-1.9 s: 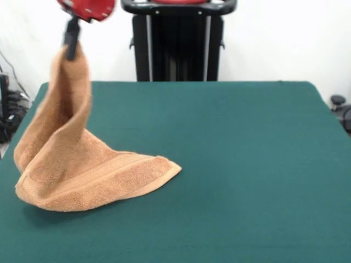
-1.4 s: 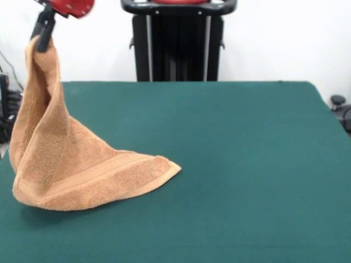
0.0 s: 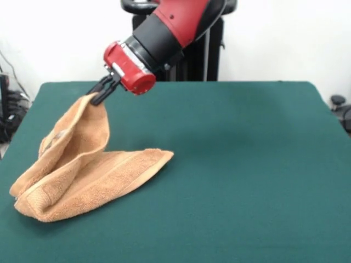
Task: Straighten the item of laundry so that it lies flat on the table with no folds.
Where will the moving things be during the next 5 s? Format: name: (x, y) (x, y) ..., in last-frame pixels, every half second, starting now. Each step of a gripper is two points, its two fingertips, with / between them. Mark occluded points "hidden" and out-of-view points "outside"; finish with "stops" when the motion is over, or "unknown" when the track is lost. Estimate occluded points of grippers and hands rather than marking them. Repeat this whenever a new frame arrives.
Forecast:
orange towel: (82, 164) (82, 152) (89, 126) (88, 124) (93, 125) (94, 127) (94, 126) (93, 125) (93, 124) (93, 123) (90, 126)
gripper: (92, 103)/(92, 103) (93, 74)/(93, 74) (91, 32)/(91, 32) (86, 40)/(86, 40) (103, 49)/(103, 49) (111, 56)/(111, 56) (106, 54)/(106, 54) (104, 47)/(104, 47) (103, 46)/(103, 46) (106, 45)/(104, 42) (113, 47)/(108, 42)

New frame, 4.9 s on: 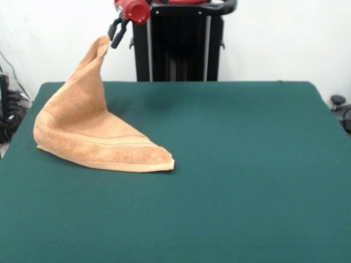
orange towel: (92, 124) (84, 134) stops
gripper: (112, 47)/(108, 42) (112, 42)/(108, 37) (119, 23)/(117, 17) (87, 24)/(84, 18) (47, 40)/(40, 31) (17, 60)/(8, 49) (1, 72)/outside (3, 91)/outside (4, 116)/outside (2, 128)/outside (5, 135)/outside

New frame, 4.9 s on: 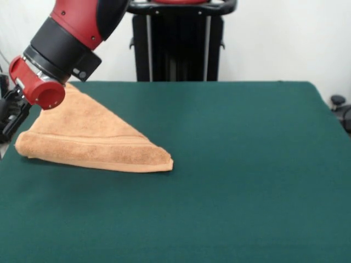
gripper: (4, 134)/outside (5, 139)/outside (9, 141)/(2, 130) (31, 151)/(23, 140) (41, 158)/(34, 147) (58, 164)/(50, 152) (60, 151)/(52, 137) (38, 135)/(32, 121) (34, 136)/(28, 123) (49, 146)/(42, 132) (52, 145)/(46, 131)

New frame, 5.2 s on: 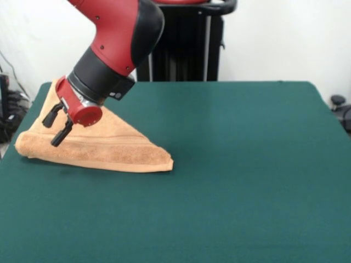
gripper: (52, 144)/(46, 130) (44, 138)/(38, 124) (36, 134)/(31, 120) (39, 141)/(32, 128) (42, 147)/(35, 133) (35, 146)/(28, 132) (30, 144)/(24, 131) (28, 140)/(26, 135) (27, 138)/(27, 138) (25, 135)/(25, 135) (26, 126)/(26, 126)

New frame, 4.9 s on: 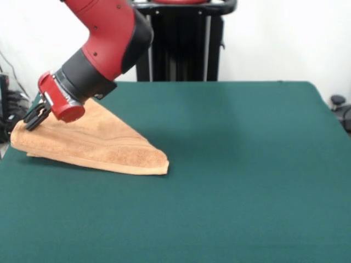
orange towel: (83, 133) (83, 133) (84, 131) (83, 130) (83, 132) (86, 134) (89, 135) (91, 132) (93, 126) (96, 120) (98, 118)
gripper: (26, 128)/(26, 128) (25, 121)/(25, 121) (32, 115)/(32, 115) (35, 106)/(35, 106) (35, 97)/(35, 97) (44, 92)/(44, 92) (61, 97)/(61, 97) (84, 103)/(84, 103) (109, 96)/(109, 96) (127, 77)/(127, 77) (133, 73)/(133, 73)

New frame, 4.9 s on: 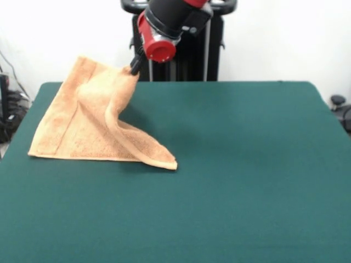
orange towel: (97, 118) (100, 118) (112, 120) (114, 121) (114, 120) (115, 120) (119, 120) (125, 121) stops
gripper: (132, 73)/(132, 73) (151, 78)/(151, 78) (169, 78)/(169, 78) (170, 78)/(170, 78) (164, 74)/(164, 74) (167, 69)/(167, 69) (181, 75)/(181, 75) (198, 81)/(190, 73) (204, 66)/(196, 59) (166, 52)/(160, 42) (124, 70)/(119, 59)

